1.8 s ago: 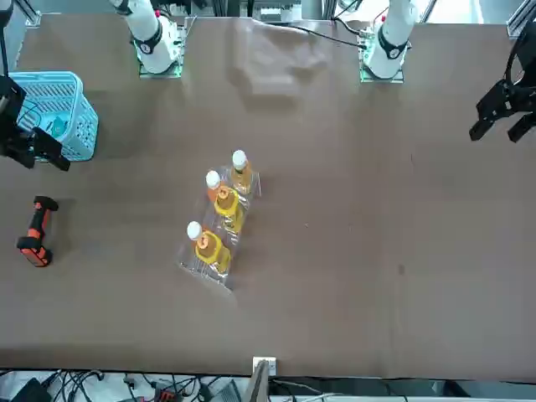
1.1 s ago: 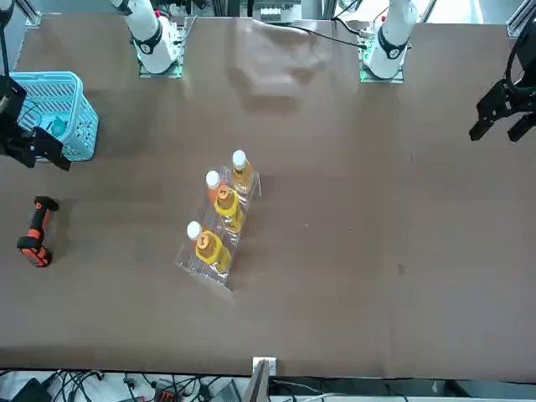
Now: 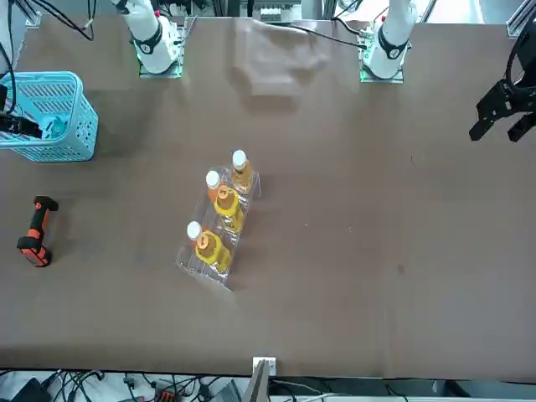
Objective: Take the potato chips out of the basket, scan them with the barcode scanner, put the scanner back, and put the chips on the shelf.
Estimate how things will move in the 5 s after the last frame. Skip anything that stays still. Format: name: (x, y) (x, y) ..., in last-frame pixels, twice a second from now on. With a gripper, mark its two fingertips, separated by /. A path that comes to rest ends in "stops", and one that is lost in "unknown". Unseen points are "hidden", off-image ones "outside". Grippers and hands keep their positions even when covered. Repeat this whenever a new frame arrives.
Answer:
left gripper: (40, 137)/(39, 130) (47, 130)/(45, 120) (54, 127)/(51, 114) (62, 132)/(59, 121) (64, 132)/(60, 121) (64, 131)/(61, 119) stops

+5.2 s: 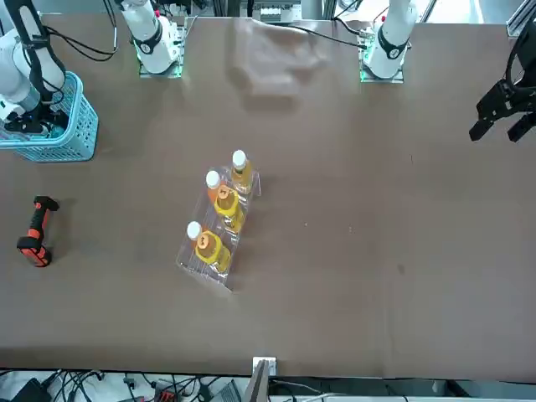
teal potato chip bag: (57, 128) (57, 128) (57, 128) (57, 128) (57, 128) (55, 128) (54, 126) (50, 126) (44, 123) (44, 120) (35, 116)
left gripper: (64, 129)/(64, 118) (64, 129)/(63, 119) (63, 128)/(61, 120) (63, 127)/(58, 120) (62, 127)/(57, 121) (61, 126)/(56, 120) (60, 124)/(54, 119) (59, 120)/(51, 116) (54, 116)/(45, 112) (52, 109)/(44, 106) (44, 103)/(35, 100)

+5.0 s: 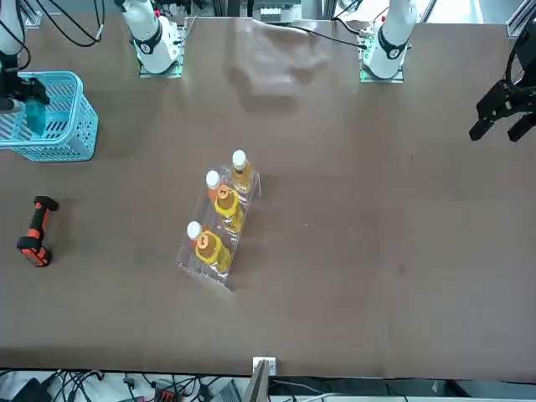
teal potato chip bag: (35, 116) (25, 128) (57, 159) (88, 184) (106, 194) (121, 203) (130, 208) stops
left gripper: (44, 103)/(35, 100) (34, 114)/(25, 111) (65, 144)/(56, 143) (95, 170)/(87, 170) (113, 182)/(105, 181) (128, 191)/(120, 191) (136, 197)/(129, 196) (139, 198)/(129, 197) (142, 198)/(128, 195) (119, 193)/(110, 183) (82, 195)/(73, 180)

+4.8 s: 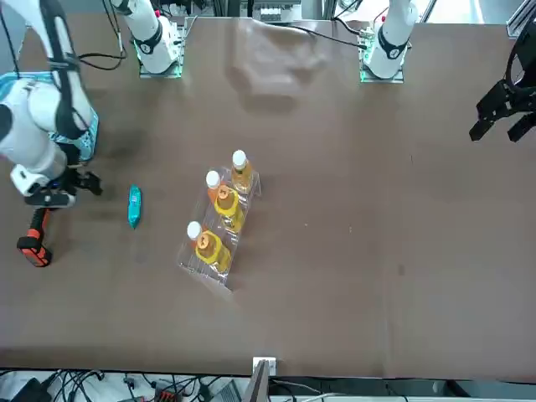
left gripper: (100, 193)/(90, 178) (63, 197)/(55, 182) (46, 202)/(35, 188) (49, 207)/(33, 195) (54, 210)/(35, 198) (55, 212)/(36, 200) (55, 213)/(36, 202) (55, 213)/(36, 204) (51, 214)/(37, 208) stops

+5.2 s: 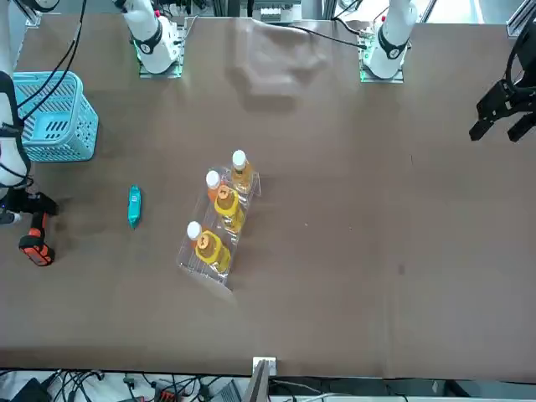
black and orange barcode scanner: (38, 234) (38, 235) (39, 239) (38, 242) (41, 243) (60, 231) (90, 207) (116, 188) (131, 181) (140, 176) (139, 175)
left gripper: (49, 214)/(37, 209) (49, 214)/(37, 209) (48, 217)/(36, 213) (46, 219)/(34, 214) (48, 217)/(36, 214) (67, 205)/(55, 201) (98, 182)/(87, 178) (126, 163)/(116, 160) (143, 159)/(132, 155) (154, 156)/(144, 151) (153, 156)/(143, 152)

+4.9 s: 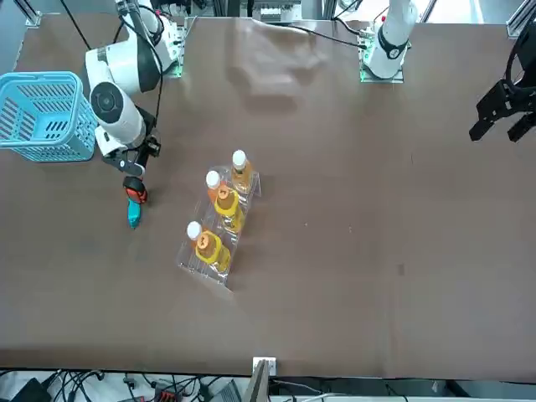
black and orange barcode scanner: (139, 175) (137, 176) (138, 176) (138, 177) (135, 179) (123, 187) (91, 206) (56, 224) (45, 231) stops
left gripper: (153, 155)/(143, 151) (153, 158)/(143, 154) (154, 159)/(144, 155) (154, 160)/(144, 156) (151, 161)/(141, 157) (137, 166)/(127, 161) (101, 180)/(90, 177) (61, 199)/(50, 197) (49, 207)/(38, 206) stops

